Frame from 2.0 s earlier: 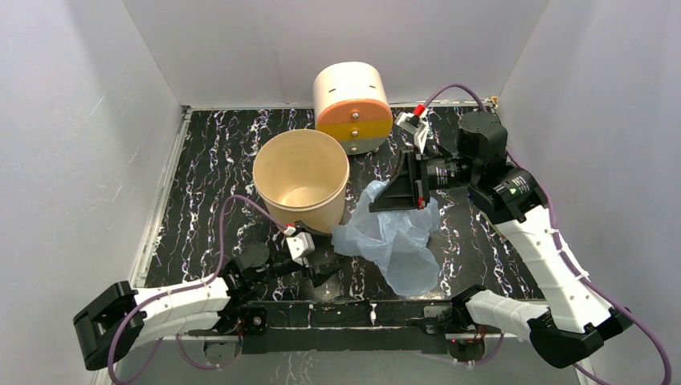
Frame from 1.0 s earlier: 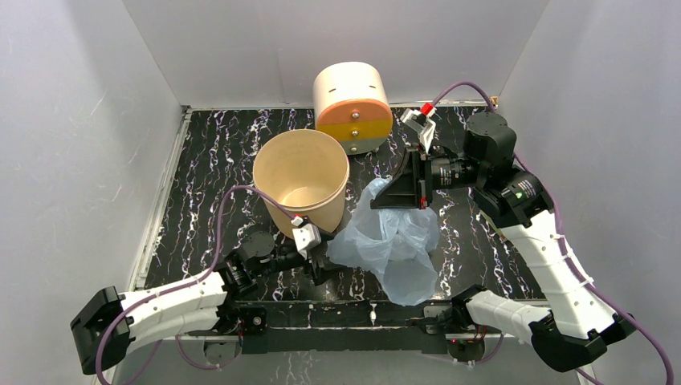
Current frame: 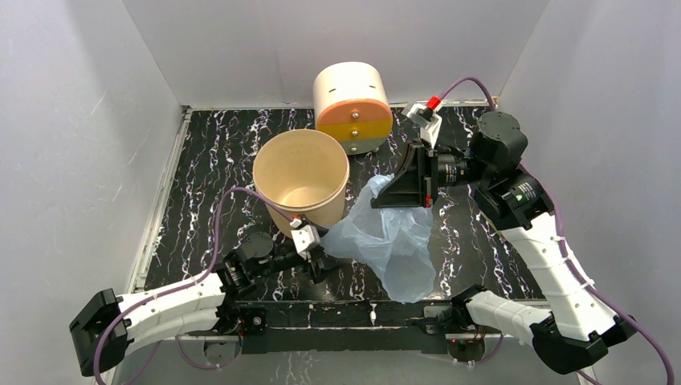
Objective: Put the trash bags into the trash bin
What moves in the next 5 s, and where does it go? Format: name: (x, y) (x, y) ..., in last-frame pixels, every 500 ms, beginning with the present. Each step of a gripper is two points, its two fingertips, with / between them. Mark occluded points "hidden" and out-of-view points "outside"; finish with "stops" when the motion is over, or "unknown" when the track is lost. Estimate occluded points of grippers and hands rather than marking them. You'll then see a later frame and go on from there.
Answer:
blue plastic trash bag: (387, 237) (392, 236) (402, 222) (413, 208) (417, 187) (388, 150) (362, 161) (365, 184) (355, 169) (345, 166) (341, 164)
robot's left gripper: (334, 232)/(346, 262) (337, 231)/(348, 260) (350, 235)/(351, 237) (362, 196)/(362, 198) (405, 131)/(406, 134) (386, 92)/(388, 94) (343, 101)/(345, 104) (339, 142)/(340, 144) (306, 144)/(307, 145) (300, 164)/(302, 165) (275, 150)/(295, 153)
robot's right gripper: (370, 201)/(370, 201) (371, 204)/(371, 204) (362, 192)/(362, 192) (389, 169)/(389, 169) (440, 152)/(440, 152) (422, 160)/(422, 160) (410, 158)/(410, 158) (408, 158)/(408, 158) (403, 133)/(403, 133) (385, 118)/(385, 118) (372, 115)/(372, 115)

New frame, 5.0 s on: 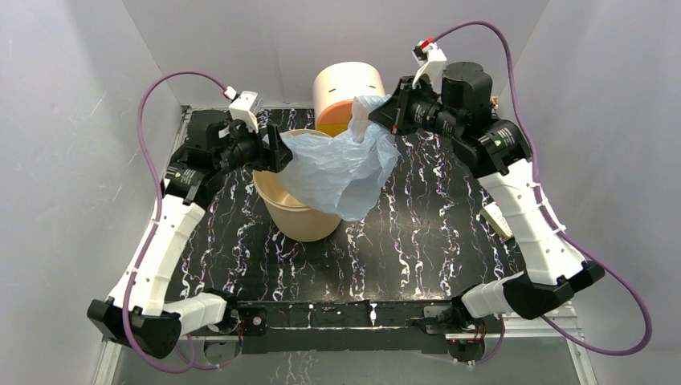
blue plastic trash bag: (340, 164) (340, 163) (343, 152) (334, 151) (330, 149) (330, 147) (329, 147) (318, 150) (304, 162) (302, 172) (303, 181)
robot's left gripper: (273, 148)/(295, 153) (268, 147)/(292, 155) (293, 175)/(307, 178) (272, 154)/(294, 161) (283, 176)/(298, 200) (305, 181)/(317, 207) (302, 169)/(306, 172) (274, 172)/(279, 174) (253, 181)/(283, 192) (242, 188)/(277, 201) (232, 171)/(270, 176)
robot's right gripper: (370, 115)/(370, 115) (366, 114)/(366, 114) (364, 108)/(364, 108) (361, 104)/(361, 104) (351, 104)/(351, 104) (345, 103)/(345, 103) (340, 107)/(340, 107) (313, 114)/(313, 114) (285, 126)/(285, 126) (303, 155)/(303, 155) (316, 172)/(316, 172)

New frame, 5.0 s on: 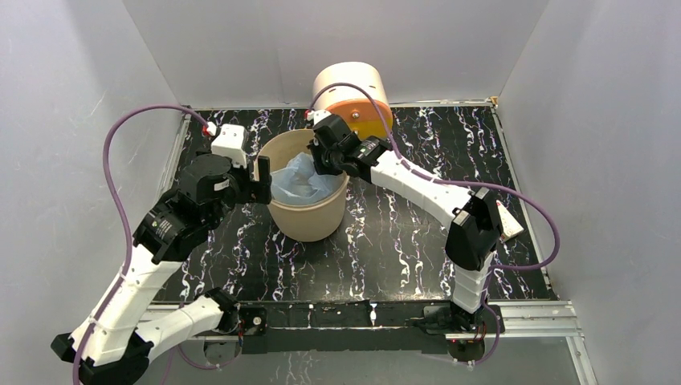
blue plastic trash bag: (303, 181) (306, 175) (306, 173) (307, 169) (307, 168) (304, 167) (307, 167) (304, 168) (304, 168) (304, 173) (304, 175)
robot's left gripper: (232, 171)/(271, 176) (280, 173)/(287, 175) (289, 177)/(293, 178) (264, 164)/(290, 171) (298, 177)/(315, 190) (298, 180)/(301, 182) (295, 176)/(316, 186) (275, 173)/(301, 185) (261, 173)/(287, 180) (290, 169)/(297, 171) (275, 168)/(298, 175)
robot's right gripper: (317, 172)/(317, 172) (309, 155)/(309, 155) (299, 146)/(299, 146) (314, 142)/(314, 142) (308, 143)/(308, 143) (303, 139)/(303, 139) (311, 151)/(311, 151) (312, 158)/(312, 158) (311, 159)/(311, 159) (306, 163)/(306, 163) (304, 167)/(304, 167)

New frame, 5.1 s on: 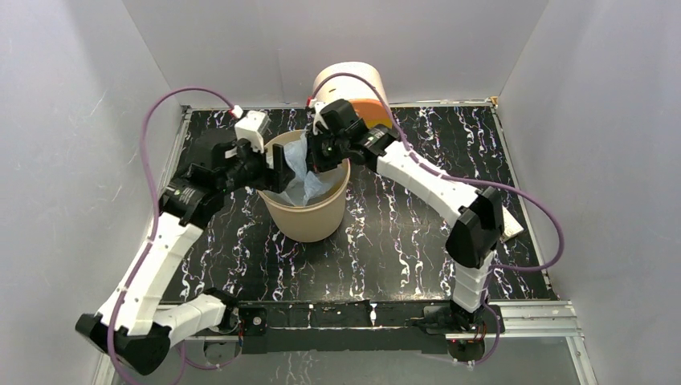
blue plastic trash bag: (304, 175) (299, 182) (300, 183) (321, 181) (339, 179) (350, 179) (357, 178) (360, 178) stops
beige round trash bin: (303, 184) (303, 184) (306, 185) (325, 187) (344, 189) (355, 190) stops
robot's left gripper: (270, 166)/(294, 173) (235, 165)/(270, 168) (246, 172)/(273, 173) (290, 186)/(306, 188) (315, 197)/(328, 197) (308, 203)/(325, 208) (307, 186)/(326, 196) (324, 160)/(339, 176) (350, 171)/(362, 192) (343, 177)/(357, 197) (351, 170)/(363, 193)
robot's right gripper: (304, 170)/(304, 170) (304, 189)/(304, 189) (314, 193)/(314, 193) (341, 185)/(341, 185) (350, 182)/(350, 182) (351, 178)/(351, 178) (364, 160)/(364, 160) (357, 163)/(358, 163) (355, 166)/(359, 167) (355, 162)/(355, 162) (353, 164)/(353, 164)

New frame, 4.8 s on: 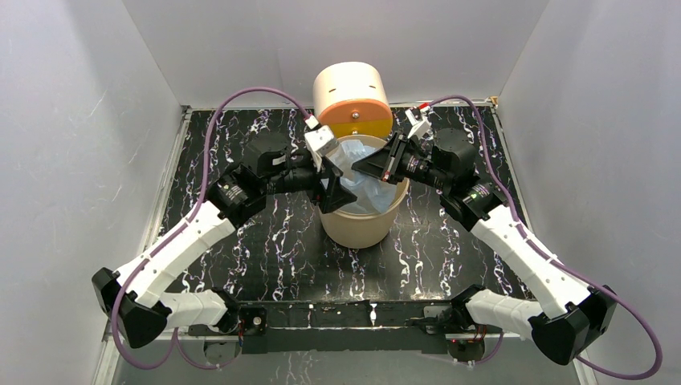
robot's left gripper: (344, 175)/(358, 197) (356, 178)/(365, 196) (355, 197)/(357, 201) (350, 182)/(362, 202) (360, 176)/(366, 185) (361, 181)/(364, 185) (357, 190)/(359, 193) (354, 182)/(364, 195) (363, 186)/(364, 188) (345, 170)/(347, 171) (300, 158)/(302, 158)
robot's right gripper: (353, 164)/(353, 164) (354, 164)/(354, 164) (352, 165)/(353, 166) (350, 165)/(350, 165) (350, 165)/(350, 165) (354, 164)/(354, 164) (356, 163)/(357, 163) (357, 163)/(357, 163) (360, 164)/(360, 165) (386, 159)/(386, 159) (421, 163)/(421, 163)

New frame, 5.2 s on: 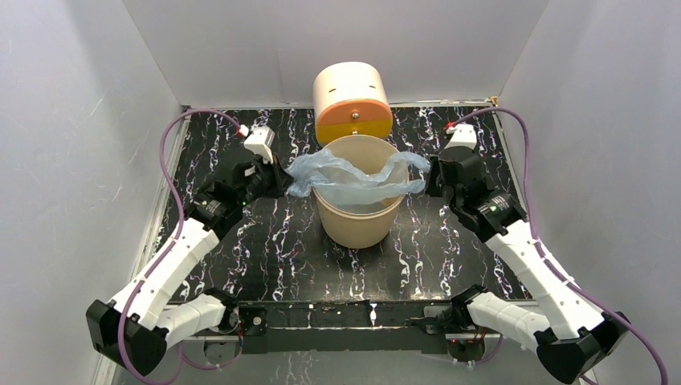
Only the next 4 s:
robot's left gripper: (291, 177)/(293, 177) (299, 200)/(301, 200) (295, 196)/(306, 195) (276, 178)/(301, 179) (259, 170)/(289, 175) (282, 178)/(284, 178) (280, 190)/(293, 191) (246, 157)/(280, 158) (277, 148)/(305, 160)
robot's right gripper: (430, 175)/(430, 175) (426, 203)/(426, 203) (421, 190)/(438, 193) (424, 173)/(451, 176) (411, 172)/(439, 172) (420, 168)/(430, 168) stops

